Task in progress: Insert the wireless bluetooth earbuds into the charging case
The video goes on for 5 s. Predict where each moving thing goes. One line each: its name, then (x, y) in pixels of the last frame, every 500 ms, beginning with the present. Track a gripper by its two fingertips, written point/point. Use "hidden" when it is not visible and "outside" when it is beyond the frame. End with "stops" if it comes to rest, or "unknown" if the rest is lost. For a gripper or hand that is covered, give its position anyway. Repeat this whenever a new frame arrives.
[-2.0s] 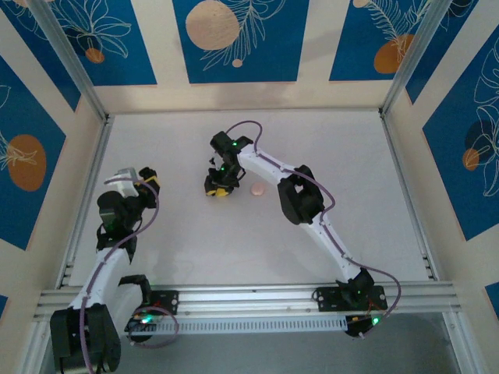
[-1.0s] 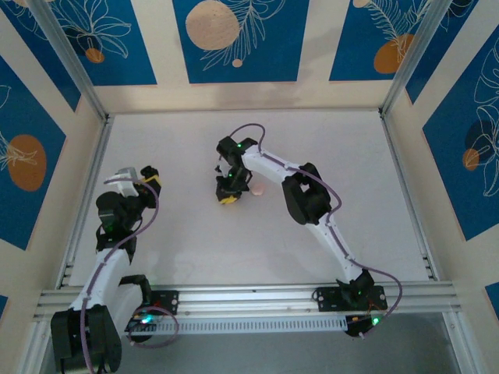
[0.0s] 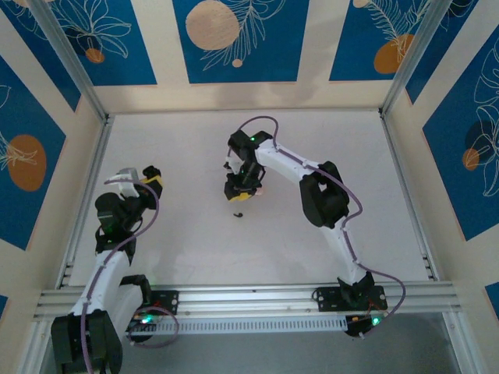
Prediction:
black earbud: (239, 215) (239, 215) (240, 216) (242, 219) (243, 222) (243, 222) (243, 222) (246, 225) stops
robot's right gripper: (230, 201)/(239, 200) (226, 211)/(234, 210) (226, 216)/(233, 215) (230, 227)/(236, 224) (243, 226)/(253, 226) (231, 213)/(241, 212) (230, 217)/(239, 216) (237, 224)/(246, 222) (241, 233)/(250, 232) (245, 219)/(253, 217) (240, 223)/(248, 221)

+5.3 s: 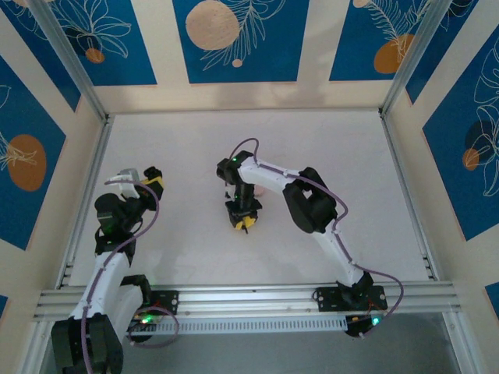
black earbud: (246, 229) (246, 229) (249, 213) hidden hidden hidden hidden hidden hidden hidden hidden
black charging case: (153, 174) (153, 174) (175, 181) (210, 188) (228, 189) (231, 187) (230, 186) (229, 185) stops
robot's left gripper: (156, 178)/(159, 178) (156, 178)/(159, 178) (174, 183)/(177, 184) (214, 196)/(217, 199) (231, 193)/(233, 196) (232, 192)/(234, 195) (231, 190)/(234, 193) (230, 188)/(233, 191) stops
robot's right gripper: (240, 228)/(247, 226) (243, 229)/(247, 227) (246, 212)/(249, 211) (252, 188)/(255, 187) (241, 184)/(244, 183) (235, 181)/(237, 180) (233, 182)/(235, 181) (230, 182)/(232, 180) stops

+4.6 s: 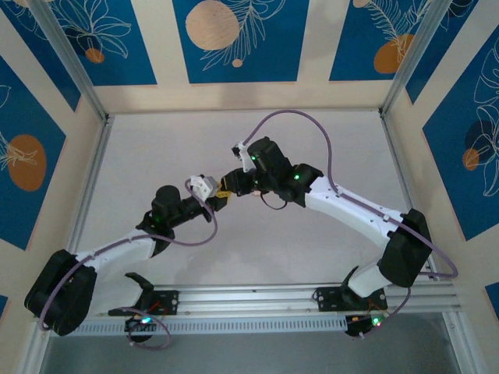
black earbud: hidden hidden hidden (232, 228) (165, 250) (158, 253) (152, 256) stops
black charging case: (227, 185) (226, 184) (225, 183) (223, 180) (218, 176) (186, 176) (154, 175) (153, 179) stops
robot's left gripper: (228, 187)/(231, 190) (227, 188)/(230, 191) (226, 187)/(229, 190) (224, 184)/(227, 188) (218, 181)/(221, 183) (183, 175)/(187, 176) (158, 180)/(161, 179) (154, 184)/(157, 183) stops
robot's right gripper: (226, 181)/(230, 180) (226, 182)/(230, 181) (223, 187)/(231, 186) (222, 189)/(233, 187) (228, 186)/(239, 184) (227, 200)/(237, 196) (197, 238)/(202, 227) (182, 252)/(184, 240) (165, 257)/(165, 244) (157, 259)/(156, 247) (153, 259)/(152, 249)

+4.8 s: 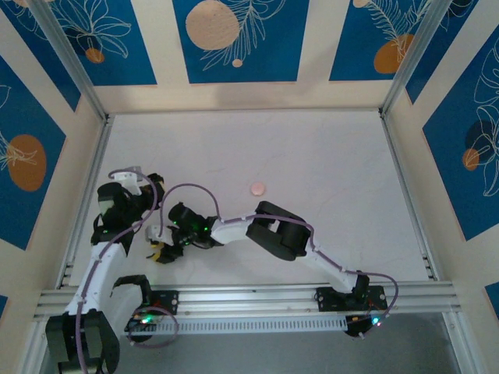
black earbud: (152, 256) (154, 255) (163, 253) (198, 244) (217, 238) (217, 238) (217, 238) (217, 239) (218, 243) (219, 249) (219, 249)
robot's right gripper: (154, 259)/(153, 248) (152, 257)/(151, 251) (164, 255)/(163, 252) (202, 244)/(202, 241) (225, 244)/(228, 234) (215, 219)/(225, 214) (212, 230)/(221, 228) (204, 236)/(212, 234) (207, 248)/(212, 245) (209, 247)/(217, 244) (222, 253)/(232, 252)

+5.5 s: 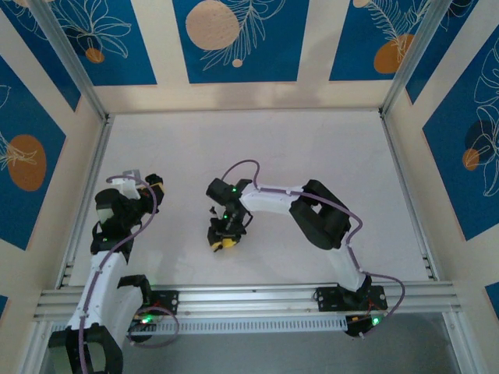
black earbud: (218, 248) (216, 249) (215, 250) (216, 250) (216, 250) (223, 243) (231, 236) hidden (249, 207) hidden hidden
black charging case: (154, 180) (154, 181) (154, 182) (154, 182) (154, 182) (173, 187) (193, 192) (226, 205) (240, 206) (240, 205) (241, 202)
robot's left gripper: (157, 185)/(160, 185) (156, 186)/(160, 185) (156, 186)/(160, 185) (157, 187)/(160, 186) (157, 187)/(160, 186) (161, 188)/(164, 188) (194, 196)/(196, 197) (224, 209)/(226, 212) (239, 211)/(240, 214) (241, 210)/(241, 213) (242, 207)/(242, 210)
robot's right gripper: (214, 247)/(224, 246) (208, 242)/(217, 241) (212, 243)/(221, 242) (212, 248)/(220, 247) (213, 249)/(219, 248) (216, 247)/(220, 246) (230, 234)/(233, 234) (247, 217)/(250, 217) (250, 203)/(253, 202) (241, 204)/(244, 203) (241, 202)/(243, 200)

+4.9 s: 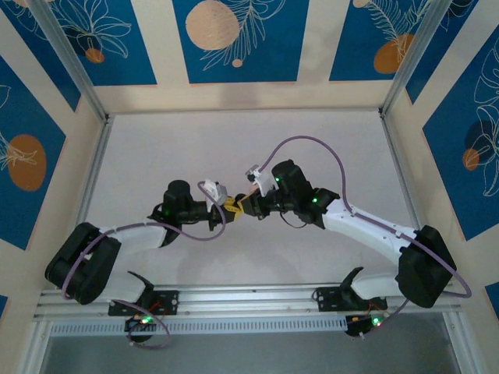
black charging case: (241, 202) (241, 202) (240, 198) (241, 198) (241, 197) (241, 198) (241, 198) (243, 185) (241, 188) (239, 187) (239, 191)
robot's left gripper: (241, 206)/(242, 210) (242, 206)/(243, 210) (243, 203)/(243, 207) (243, 201)/(244, 205) (243, 201)/(244, 205) (243, 202)/(243, 206) (242, 202)/(242, 206) (243, 189)/(245, 191) (241, 192)/(244, 191) (240, 190)/(244, 189) (237, 195)/(242, 193)
robot's right gripper: (240, 203)/(243, 201) (243, 198)/(245, 196) (240, 198)/(243, 196) (238, 199)/(243, 193) (242, 192)/(251, 183) (242, 189)/(248, 183) (244, 196)/(247, 191) (263, 184)/(269, 182) (271, 191)/(277, 190) (279, 188)/(285, 188) (285, 190)/(291, 190)

